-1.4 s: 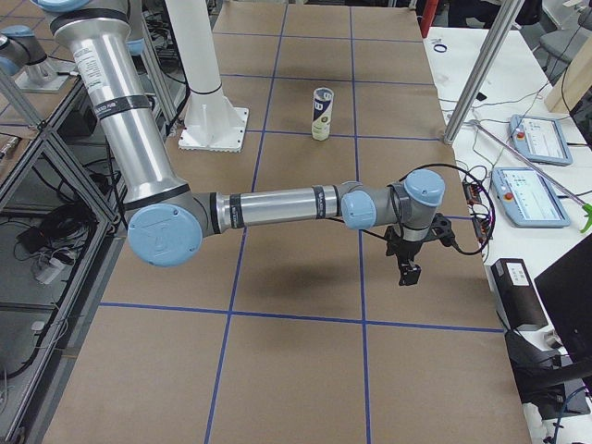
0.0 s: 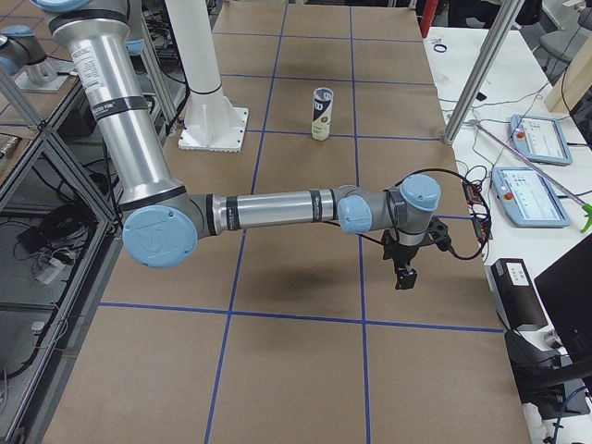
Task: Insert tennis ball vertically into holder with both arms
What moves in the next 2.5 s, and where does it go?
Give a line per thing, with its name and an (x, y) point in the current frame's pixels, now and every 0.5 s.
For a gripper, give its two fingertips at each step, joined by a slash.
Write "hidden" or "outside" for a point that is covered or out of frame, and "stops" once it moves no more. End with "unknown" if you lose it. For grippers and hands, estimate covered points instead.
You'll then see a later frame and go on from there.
robot's right gripper: (387, 260)/(399, 287) (386, 260)/(396, 288) (380, 263)/(388, 292) (379, 262)/(387, 290) (375, 266)/(383, 294) (373, 269)/(380, 297)

